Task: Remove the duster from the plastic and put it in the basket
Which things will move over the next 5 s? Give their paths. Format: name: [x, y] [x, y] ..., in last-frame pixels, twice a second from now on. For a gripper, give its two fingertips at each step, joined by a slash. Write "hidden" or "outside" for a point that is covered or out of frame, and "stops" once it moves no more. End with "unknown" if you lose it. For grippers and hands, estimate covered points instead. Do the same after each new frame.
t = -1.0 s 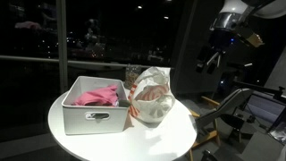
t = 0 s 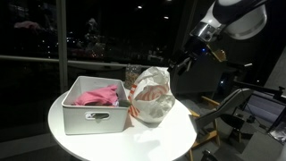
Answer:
gripper: [180, 75]/[170, 73] [151, 84]/[143, 82] [146, 91]/[139, 91] [152, 100]/[145, 101] [149, 102]/[141, 106] [145, 105]/[137, 110] [145, 108]/[136, 112] [144, 113]/[135, 116] [146, 118]/[138, 121] [144, 117]/[141, 118] [149, 103]/[146, 104]

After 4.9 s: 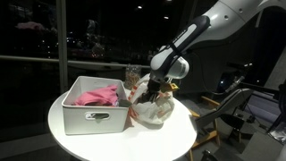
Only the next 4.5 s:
dark block duster: [146, 99] [149, 89] [152, 79] [146, 73] [134, 79] [122, 84] [114, 91] [114, 100] stops
white and red plastic bag: [151, 99] [153, 96] [153, 93] [151, 93] [150, 95] [150, 97] stops
gripper: [147, 108]/[144, 109] [154, 94]/[151, 95] [156, 81]/[153, 82] [147, 74]/[144, 75] [131, 65]/[127, 66] [120, 82]/[117, 84] [114, 93]/[109, 96] [118, 99]/[110, 107] [127, 99]/[118, 109] [139, 92]/[129, 100]

